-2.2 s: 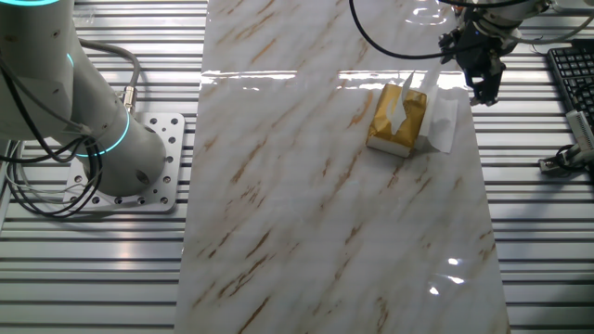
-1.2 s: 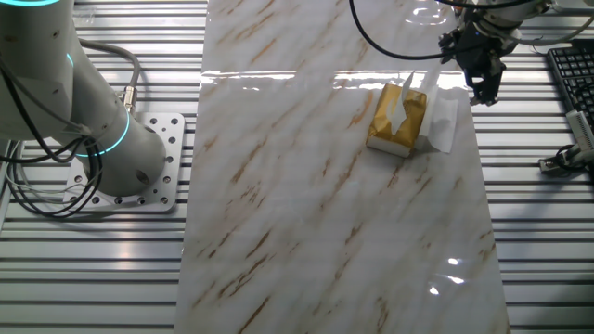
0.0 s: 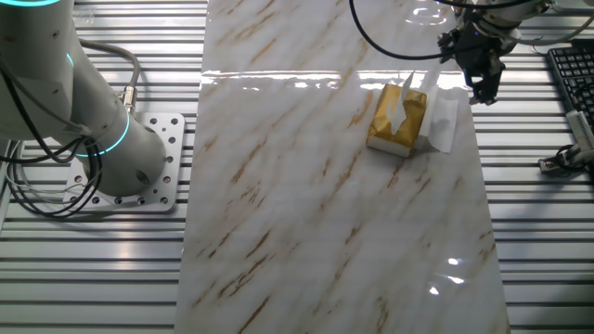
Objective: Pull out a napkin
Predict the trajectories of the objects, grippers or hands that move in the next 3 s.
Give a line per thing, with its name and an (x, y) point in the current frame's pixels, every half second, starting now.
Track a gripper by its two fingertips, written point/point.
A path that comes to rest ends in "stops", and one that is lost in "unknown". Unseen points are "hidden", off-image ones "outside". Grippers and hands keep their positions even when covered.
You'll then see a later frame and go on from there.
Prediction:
gripper: (443, 65)/(472, 102) (442, 63)/(471, 100) (439, 61)/(469, 98) (439, 60)/(468, 97) (439, 60)/(468, 97) (437, 61)/(467, 97) (432, 60)/(461, 97)

